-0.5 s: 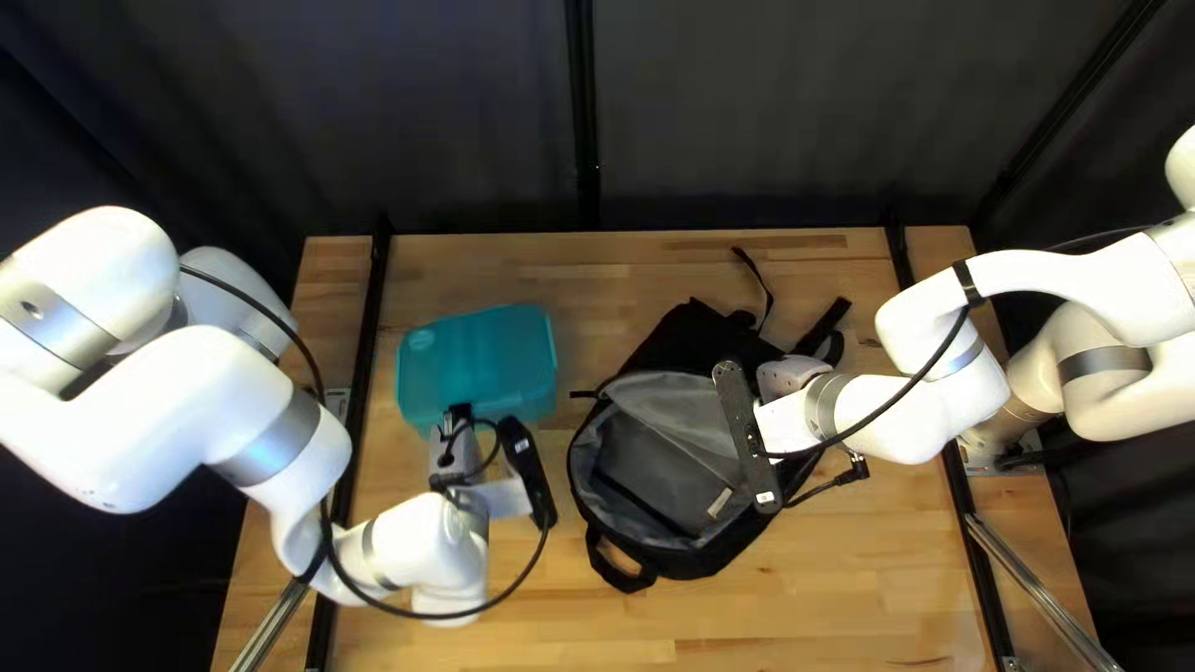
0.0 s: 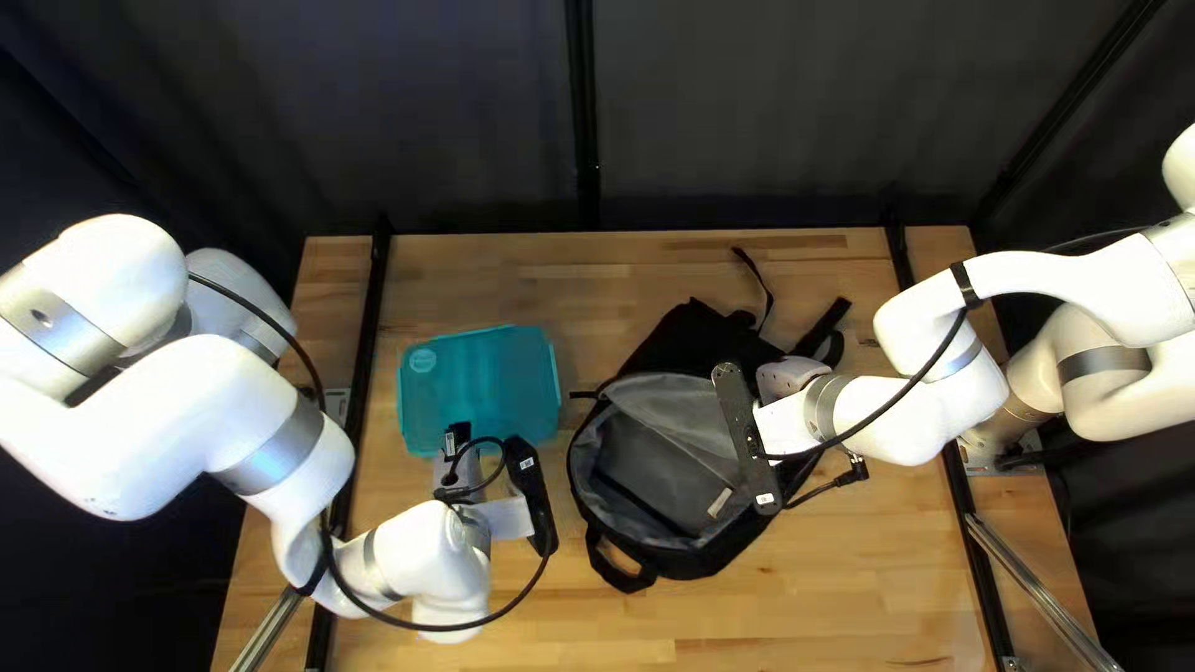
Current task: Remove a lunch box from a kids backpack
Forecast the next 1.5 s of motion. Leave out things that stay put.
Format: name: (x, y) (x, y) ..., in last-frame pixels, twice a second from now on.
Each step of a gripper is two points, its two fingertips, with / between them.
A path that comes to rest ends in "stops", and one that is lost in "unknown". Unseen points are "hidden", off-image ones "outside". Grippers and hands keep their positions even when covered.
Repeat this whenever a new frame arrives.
robot's left gripper: (456, 420)/(471, 468) (440, 408)/(456, 470) (444, 435)/(457, 517) (448, 449)/(456, 534)
robot's right gripper: (750, 391)/(750, 391) (751, 390)/(751, 390) (751, 390)/(751, 390) (767, 421)/(746, 360)

